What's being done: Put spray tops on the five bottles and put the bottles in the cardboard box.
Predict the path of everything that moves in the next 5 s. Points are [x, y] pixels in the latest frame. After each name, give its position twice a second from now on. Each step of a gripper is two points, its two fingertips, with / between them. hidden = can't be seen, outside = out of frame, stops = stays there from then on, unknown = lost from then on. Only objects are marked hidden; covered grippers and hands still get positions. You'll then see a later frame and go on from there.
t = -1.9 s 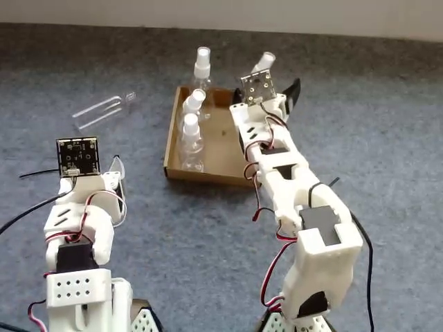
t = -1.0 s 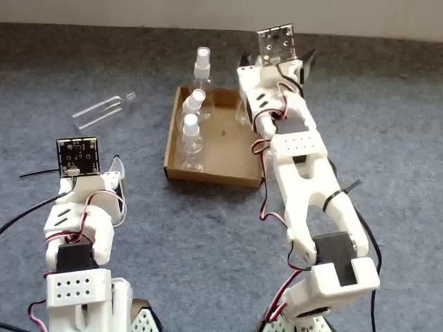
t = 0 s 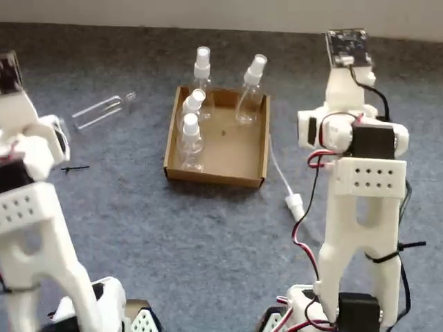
clear plastic bottle: [104, 112] [104, 112] [103, 111] [100, 112] [87, 120] [51, 115] [127, 147] [221, 174] [276, 180] [331, 187] [325, 195]
left gripper: [50, 124]/[61, 121] [50, 93]/[81, 98] [75, 95]/[104, 110] [95, 100]/[119, 122] [90, 116]/[107, 136] [61, 116]/[79, 133] [129, 148]/[148, 165] [215, 173]/[233, 191] [269, 179]/[283, 196] [322, 185]/[334, 201] [320, 194]/[332, 209]
right gripper: [308, 114]/[377, 114] [313, 184]/[386, 184] [308, 199]/[383, 196] [305, 213]/[380, 208] [305, 221]/[378, 217] [327, 230]/[402, 234] [364, 238]/[430, 259] outside outside outside outside

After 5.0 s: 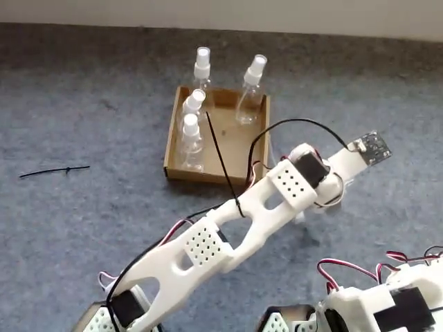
clear plastic bottle: [325, 195] [320, 212] [320, 215] [320, 215] [320, 215] [320, 215] [320, 215] [320, 215] [320, 215] [281, 198] [294, 203]
white spray top with tube: [288, 188] [288, 188] [288, 188] [288, 188] [288, 188] [288, 188] [287, 189] [284, 189] [287, 188] hidden [210, 97]
left gripper: [320, 194]/[332, 209] [311, 206]/[331, 216] [293, 158]/[311, 167] [288, 179]/[305, 189] [281, 192]/[297, 201] [282, 198]/[301, 204] [283, 200]/[302, 206] [281, 203]/[297, 210] [287, 203]/[298, 209] [285, 165]/[296, 171] [188, 138]/[202, 145]

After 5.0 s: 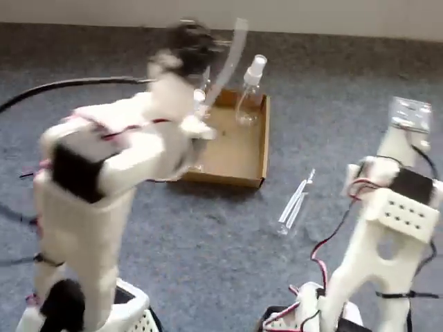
clear plastic bottle: [294, 203] [292, 202] [295, 201] [308, 202] [313, 202] [317, 205] stops
white spray top with tube: [210, 97] [105, 131] [77, 167] [98, 187] [107, 196] [109, 196] [109, 196] hidden hidden hidden [123, 219]
left gripper: [188, 138]/[202, 145] [96, 165]/[108, 170] [71, 190]/[84, 192] [93, 196]/[111, 196] [102, 198]/[132, 194] [71, 178]/[91, 193] [93, 206]/[104, 236] [103, 204]/[120, 224] [112, 201]/[137, 213] [120, 200]/[149, 205] [125, 201]/[140, 215]
right gripper: [352, 188]/[412, 202] [299, 192]/[353, 197] [278, 202]/[326, 203] [291, 208]/[327, 207] [296, 212]/[328, 210] [301, 211]/[332, 211] stops

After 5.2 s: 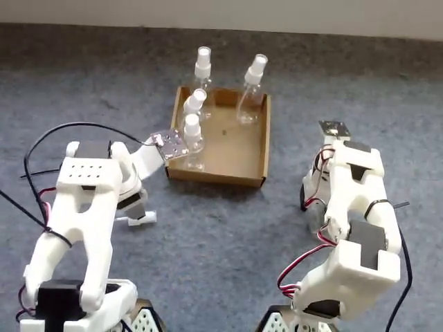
clear plastic bottle: [319, 206] [319, 206] [319, 206] [321, 203] [323, 197] [326, 188] [331, 164] [319, 154] [281, 166] [244, 178] [235, 180]
white spray top with tube: [123, 219] [123, 219] [123, 219] [120, 219] [117, 218] [114, 217] [113, 213] [117, 194] [129, 153] [142, 112] [210, 84]
left gripper: [127, 202]/[137, 219] [135, 207]/[143, 224] [140, 212]/[146, 229] [138, 210]/[144, 226] [135, 205]/[142, 218] [131, 199]/[140, 210] [130, 191]/[139, 202] [129, 168]/[142, 177] [130, 121]/[151, 128] [131, 74]/[160, 79] [196, 44]/[228, 51]
right gripper: [304, 210]/[334, 210] [304, 210]/[334, 210] [304, 210]/[334, 210] [305, 205]/[335, 206] [308, 196]/[338, 198] [310, 185]/[341, 187] [316, 164]/[346, 165] [303, 154]/[334, 153] [263, 161]/[296, 156] [223, 169]/[257, 159] [212, 171]/[246, 156]

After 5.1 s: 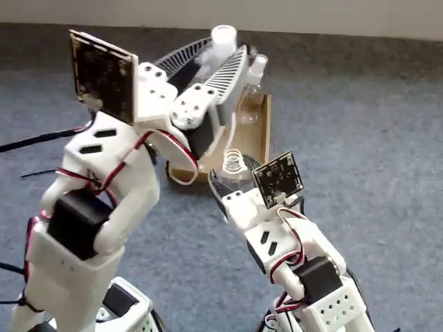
clear plastic bottle: [235, 181] [236, 181] [238, 181] [241, 184] [243, 186] [244, 187] [244, 187] [244, 187] [264, 163] [276, 136] [257, 132]
white spray top with tube: [226, 80] [232, 88] [237, 97] [238, 126] [240, 149] [244, 149] [246, 149] [246, 149] [273, 133] [286, 113] [262, 108]
left gripper: [213, 39]/[244, 46] [220, 49]/[250, 57] [228, 59]/[255, 67] [229, 96]/[256, 101] [230, 127]/[257, 131] [222, 120]/[251, 128] [209, 100]/[238, 106] [220, 112]/[248, 117] [177, 117]/[198, 120] [121, 140]/[134, 142] [111, 178]/[121, 180]
right gripper: [211, 171]/[246, 156] [213, 171]/[247, 155] [215, 172]/[249, 155] [221, 170]/[254, 155] [226, 168]/[258, 155] [226, 166]/[260, 156] [226, 163]/[260, 156] [226, 164]/[261, 156] [249, 138]/[286, 133] [262, 108]/[299, 106] [241, 108]/[274, 102]

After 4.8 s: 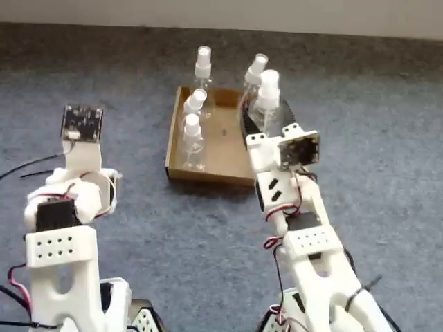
clear plastic bottle: [262, 130] [251, 134] [250, 135] [248, 134] [246, 134] [244, 137] [245, 138] [247, 138] stops
white spray top with tube: [267, 105] [254, 112] [253, 114] [251, 114] [248, 116] [246, 120] [247, 122] [248, 121] stops
left gripper: [109, 174]/[120, 176] [113, 183]/[123, 185] stops
right gripper: [246, 105]/[280, 98] [233, 111]/[267, 107] [233, 111]/[266, 107] [231, 112]/[263, 108] [229, 115]/[260, 111] [228, 119]/[257, 114] [229, 122]/[257, 117] [230, 121]/[260, 116] [232, 120]/[264, 114] [233, 120]/[273, 112] [233, 120]/[285, 113]

